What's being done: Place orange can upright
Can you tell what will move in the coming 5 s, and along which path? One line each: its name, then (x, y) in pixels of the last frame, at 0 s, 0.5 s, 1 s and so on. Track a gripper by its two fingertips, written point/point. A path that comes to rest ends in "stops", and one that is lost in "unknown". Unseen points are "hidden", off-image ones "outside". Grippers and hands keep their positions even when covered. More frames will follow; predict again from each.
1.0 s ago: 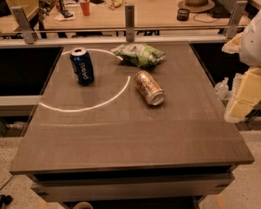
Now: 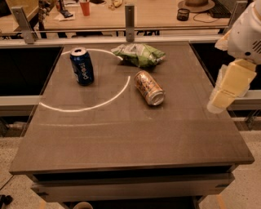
orange can: (149, 88) (149, 88) (149, 88) (149, 88) (149, 88) (149, 88) (149, 88) (149, 88) (149, 88) (147, 90) (143, 85)
robot gripper: (213, 110)/(216, 46) (189, 97)/(207, 46) (168, 87)/(199, 51) (157, 81)/(197, 57) (152, 80)/(195, 60) (143, 81)/(189, 64) (124, 86)/(175, 71) (116, 90)/(167, 76) (115, 95)/(166, 80) (126, 98)/(159, 85) (128, 93)/(152, 81)

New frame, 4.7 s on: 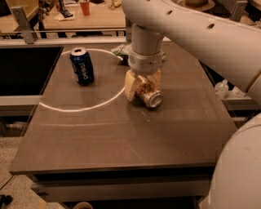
orange can: (146, 91) (141, 82) (135, 74) (132, 65) (136, 57) (138, 63) (141, 68) (145, 77) (150, 90) (155, 102) (158, 105)
robot gripper: (130, 99)/(157, 87) (126, 89)/(149, 78) (122, 80)/(140, 69) (121, 71)/(134, 60) (126, 63)/(133, 53) (129, 68)/(135, 58) (132, 74)/(137, 63) (135, 82)/(140, 70) (141, 97)/(145, 83) (146, 110)/(149, 93) (149, 113)/(152, 95)

